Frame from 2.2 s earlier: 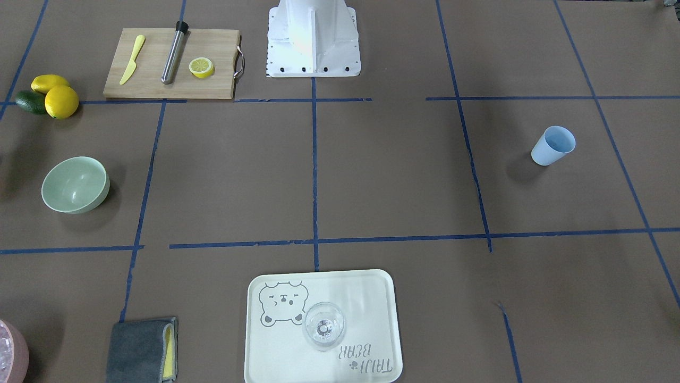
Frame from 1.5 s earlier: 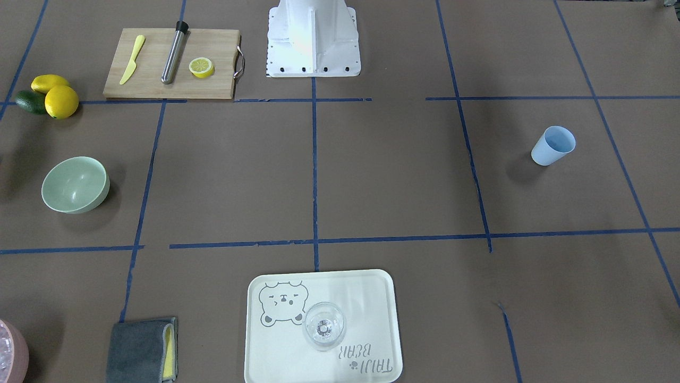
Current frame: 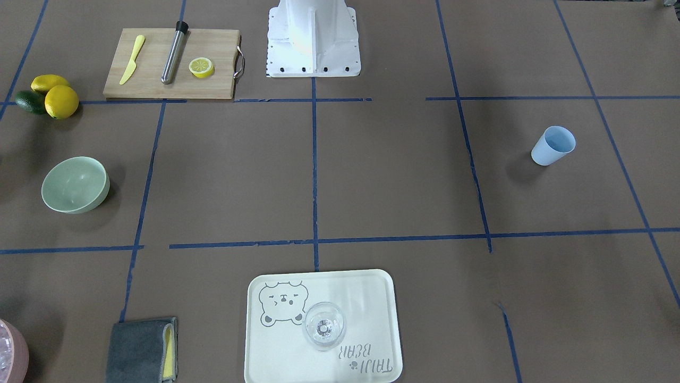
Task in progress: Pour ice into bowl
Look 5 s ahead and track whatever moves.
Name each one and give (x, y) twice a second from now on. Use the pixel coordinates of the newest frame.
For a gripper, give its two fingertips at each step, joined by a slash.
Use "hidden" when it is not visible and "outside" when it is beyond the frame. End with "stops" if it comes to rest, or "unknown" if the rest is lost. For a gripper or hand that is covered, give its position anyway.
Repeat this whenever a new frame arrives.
light green bowl: (75, 184) (75, 184) (75, 184) (110, 179) (155, 172) (199, 166) (246, 163) (293, 161) (340, 159) (357, 161) (361, 164)
robot's right gripper: outside (51, 176)/(12, 180) (79, 185)/(43, 187) (68, 188)/(60, 189) (79, 184)/(76, 184) (166, 170)/(164, 170) (272, 155)/(270, 154) (325, 154)/(324, 153) (331, 154)/(329, 153) (335, 155)/(334, 154) (340, 158)/(336, 157)

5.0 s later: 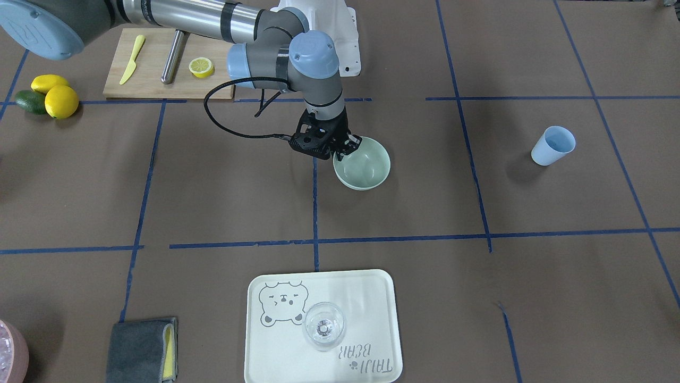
robot's left gripper: outside outside outside/(678, 131) (628, 148)/(592, 136) (594, 136)/(559, 128) (574, 122)/(541, 120) (569, 118)/(538, 120) (561, 115)/(530, 119) (569, 125)/(537, 129) (569, 132)/(536, 136) (560, 137)/(529, 141)
robot's right gripper: (340, 158)/(336, 157) (352, 159)/(328, 152) (335, 152)/(302, 143) (276, 151)/(245, 141) (234, 162)/(202, 151) (227, 161)/(195, 151) (231, 156)/(198, 146) stops

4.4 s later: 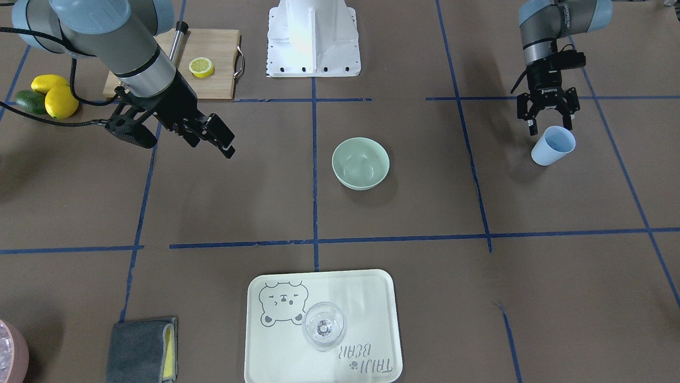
light blue cup: (552, 146) (553, 146) (553, 146) (555, 147) (558, 149) (561, 150) (557, 150) (545, 148) (511, 143) (456, 135) (402, 128)
robot's left gripper: (568, 131)/(536, 135) (561, 136)/(530, 140) (563, 140)/(532, 144) (575, 143)/(544, 149) (572, 151)/(541, 157) (582, 156)/(550, 164) (574, 163)/(550, 170) (567, 164)/(542, 165) (525, 165)/(497, 163) (473, 158)/(443, 159) (417, 143)/(393, 147)
robot's right gripper: (230, 155)/(198, 145) (229, 155)/(197, 145) (229, 155)/(197, 145) (229, 155)/(197, 145) (229, 156)/(196, 146) (229, 156)/(197, 146) (229, 156)/(197, 146) (230, 156)/(197, 146) (228, 156)/(196, 145) (216, 157)/(184, 146) (206, 153)/(176, 142)

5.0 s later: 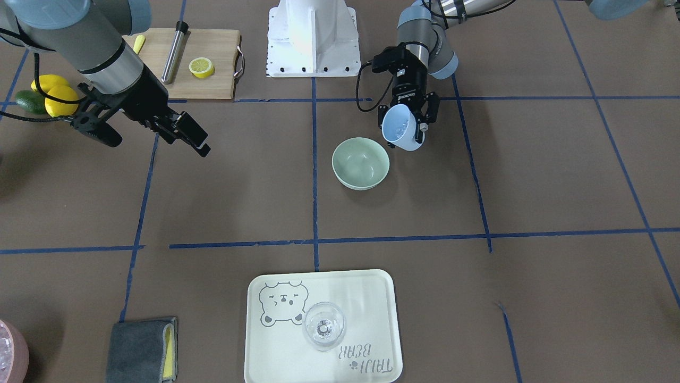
light blue cup: (402, 128) (393, 132) (385, 136) (386, 137) (388, 138) (392, 136) (402, 128) (441, 128) (483, 128) (519, 129) (546, 131)
robot's left gripper: (418, 143)/(393, 147) (384, 142)/(371, 150) (388, 145)/(385, 155) (385, 147)/(394, 156) (385, 149)/(398, 157) (389, 146)/(395, 156) (414, 141)/(395, 150) (441, 142)/(412, 142) (487, 146)/(459, 143) (541, 144)/(513, 142) (563, 149)/(537, 147)
robot's right gripper: (207, 153)/(176, 142) (195, 157)/(164, 146) (195, 157)/(163, 146) (195, 157)/(164, 146) (195, 157)/(164, 146) (195, 157)/(164, 146) (195, 157)/(163, 146) (195, 158)/(164, 147) (185, 160)/(153, 150) (180, 162)/(147, 151) (179, 163)/(147, 152)

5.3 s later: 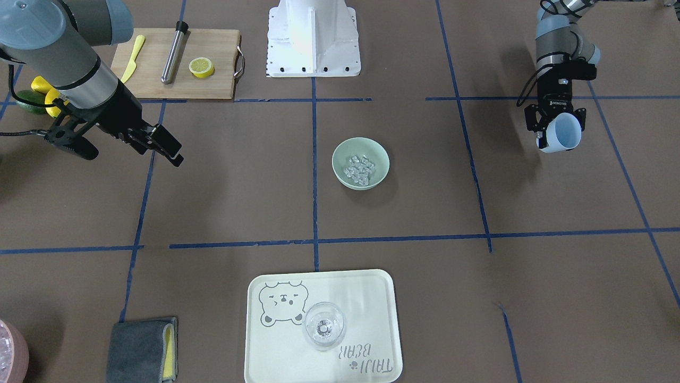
light blue cup: (560, 133) (558, 135) (557, 138) (554, 138) (551, 138) (548, 138) stops
robot's left gripper: (569, 150)/(545, 148) (570, 152)/(546, 151) (567, 153)/(543, 153) (561, 153)/(538, 153) (558, 154)/(534, 153) (559, 153)/(532, 152) (558, 151)/(525, 149) (558, 147)/(524, 144) (558, 140)/(524, 135) (563, 126)/(529, 117) (591, 123)/(555, 114)

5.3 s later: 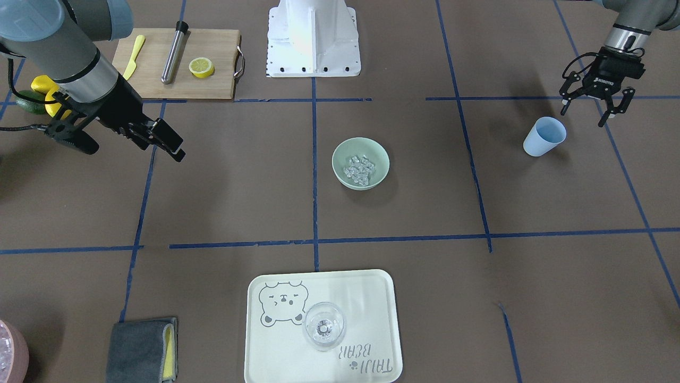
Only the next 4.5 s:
light green bowl: (360, 164) (360, 164) (360, 164) (360, 164) (360, 164) (360, 164) (360, 164) (362, 163) (351, 162) (291, 161)
ice cubes: (359, 170) (359, 170) (359, 170) (359, 170) (359, 170) (359, 170) (359, 170) (361, 170) (351, 169) (296, 168)
robot's left gripper: (599, 126)/(564, 115) (627, 146)/(589, 136) (648, 162)/(609, 149) (674, 148)/(633, 139) outside/(649, 130) outside/(652, 126) outside/(651, 124) outside/(651, 124) outside/(651, 124) outside/(644, 131)
robot's right gripper: (181, 158)/(148, 148) (173, 160)/(140, 150) (228, 146)/(194, 139) (299, 145)/(267, 138) (333, 151)/(301, 143) (349, 160)/(316, 152) (347, 165)/(318, 158) (341, 164)/(330, 162) (337, 160)/(336, 160) (276, 162)/(275, 161)

